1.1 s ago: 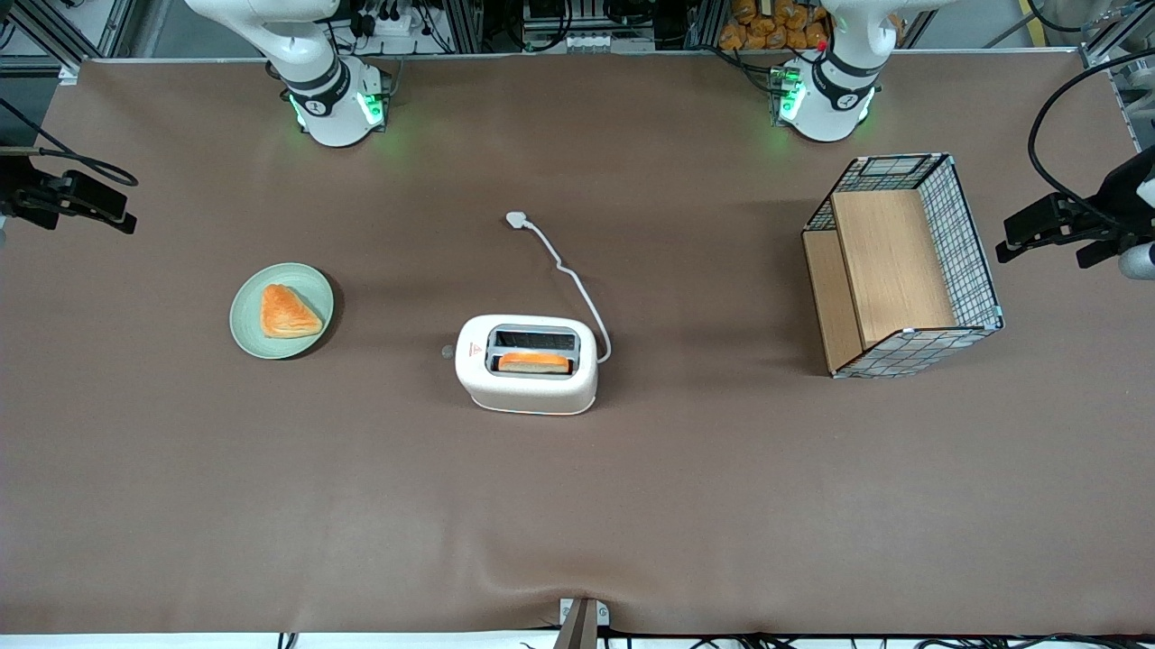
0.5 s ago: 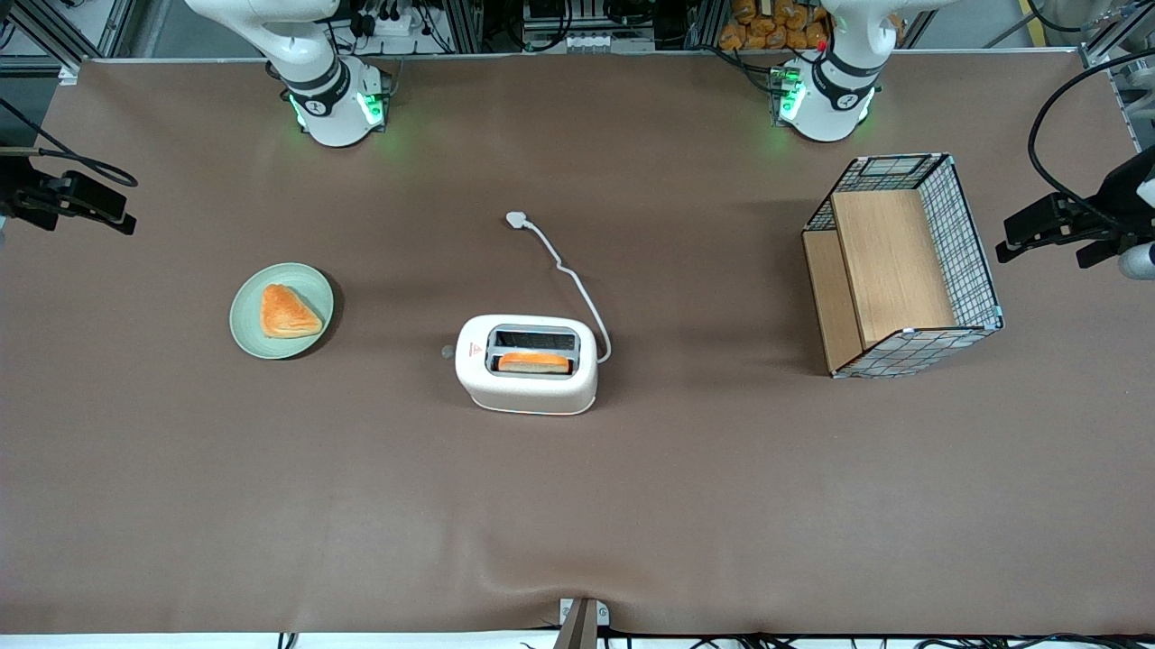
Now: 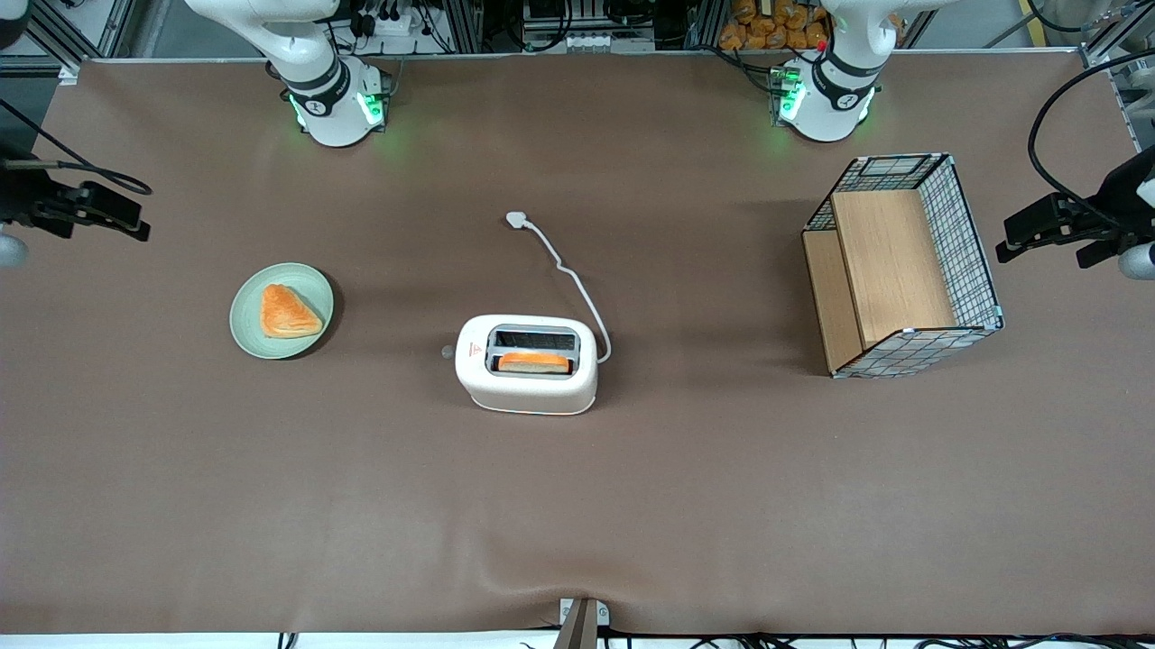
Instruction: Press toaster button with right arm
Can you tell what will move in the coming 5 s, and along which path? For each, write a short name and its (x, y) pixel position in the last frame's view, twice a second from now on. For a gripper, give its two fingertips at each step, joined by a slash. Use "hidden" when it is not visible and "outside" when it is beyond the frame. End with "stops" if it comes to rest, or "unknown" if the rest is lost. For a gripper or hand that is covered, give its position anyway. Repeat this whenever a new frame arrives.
gripper: (80, 234)/(149, 235) (176, 267)/(234, 262) (226, 287)/(281, 280) (288, 303)/(340, 293) (351, 312)/(392, 305) (406, 323)/(436, 319) (437, 329)/(439, 329) (439, 345)/(440, 345) (446, 345)/(447, 345) (448, 347)/(448, 347) (452, 355)/(453, 354)

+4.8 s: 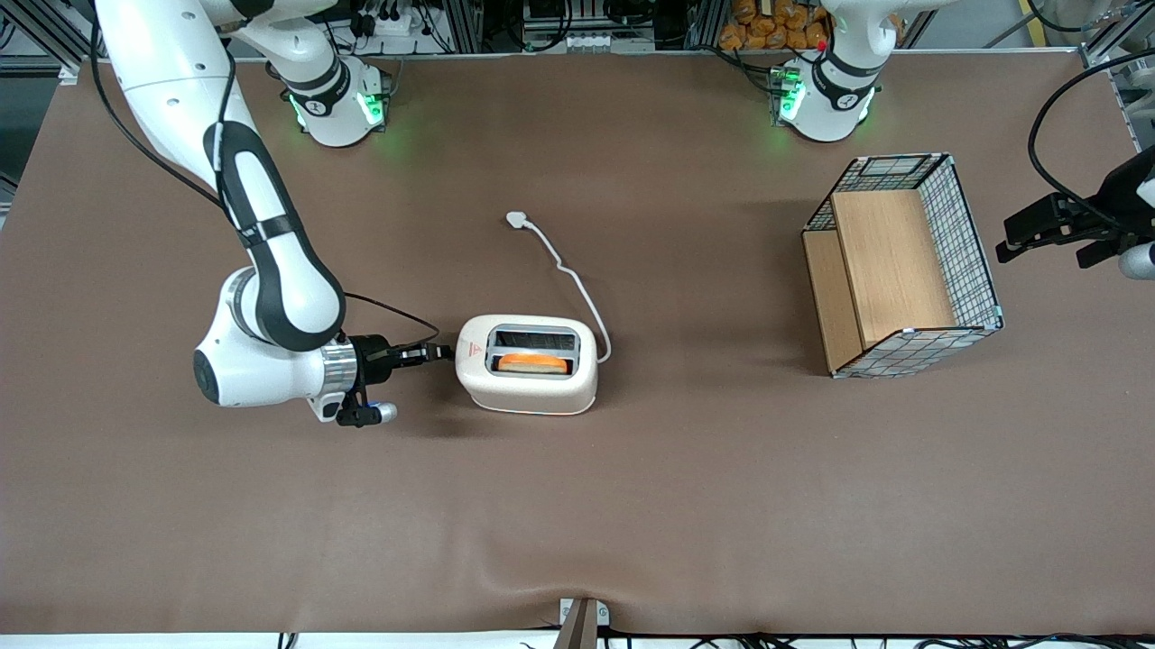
gripper: (450, 350)/(450, 350) (454, 356)/(454, 356) (454, 357)/(454, 357) (449, 374)/(449, 374) (423, 393)/(436, 390) (353, 414)/(393, 401) (214, 381)/(267, 363) (118, 293)/(182, 279) (85, 226)/(149, 223) (54, 205)/(123, 205) (56, 204)/(125, 206)

